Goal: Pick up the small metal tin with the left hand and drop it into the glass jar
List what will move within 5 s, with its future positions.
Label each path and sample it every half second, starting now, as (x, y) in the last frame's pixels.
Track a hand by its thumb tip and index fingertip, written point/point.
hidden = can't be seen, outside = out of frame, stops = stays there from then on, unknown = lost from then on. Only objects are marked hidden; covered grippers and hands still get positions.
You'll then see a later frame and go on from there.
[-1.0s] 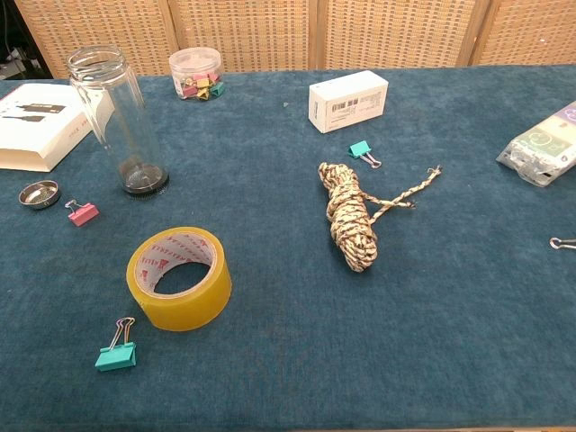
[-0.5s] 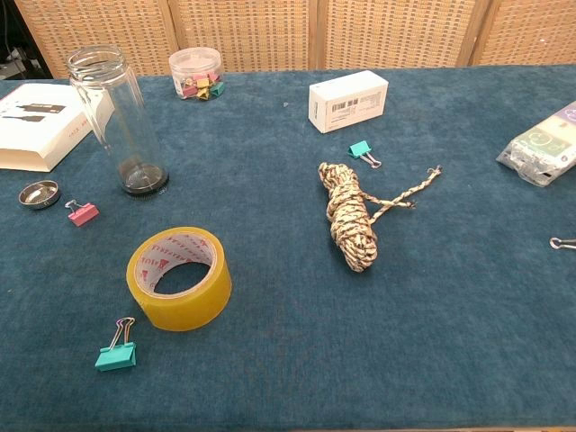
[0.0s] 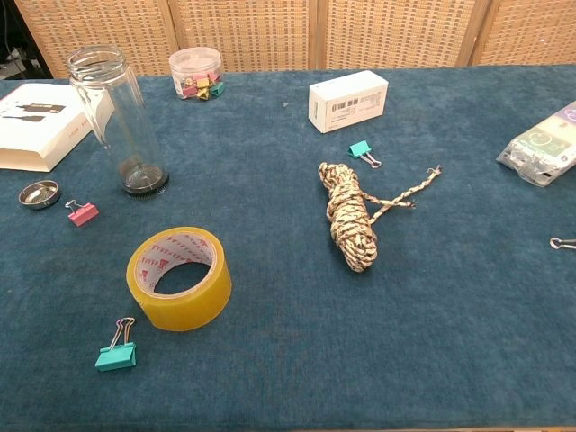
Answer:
small round metal tin: (40, 194) (40, 194) (40, 194) (40, 194) (38, 195) (31, 188) (17, 160) (13, 94) (54, 50) (79, 47) (92, 58)
left hand: outside outside (19, 185)/(32, 164) (24, 188)/(33, 173) (26, 189)/(31, 182) (20, 180)/(22, 175) (6, 150)/(8, 144) (1, 78)/(3, 71) (43, 31)/(44, 25) (71, 29)/(72, 24) (81, 38)/(89, 27)

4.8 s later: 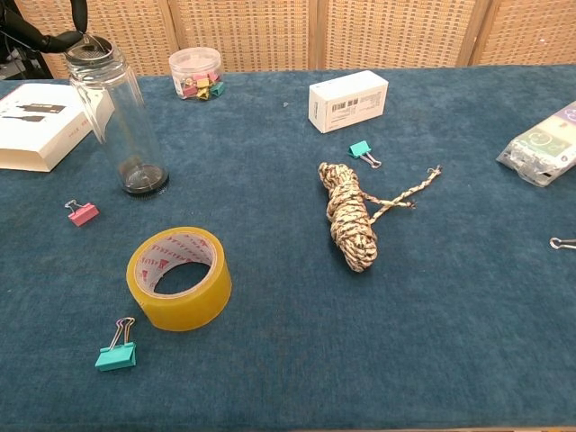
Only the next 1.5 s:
small round metal tin: (89, 51) (98, 71) stops
left hand: (80, 35)/(82, 31) (82, 42)/(104, 21) (51, 21)/(67, 0) outside

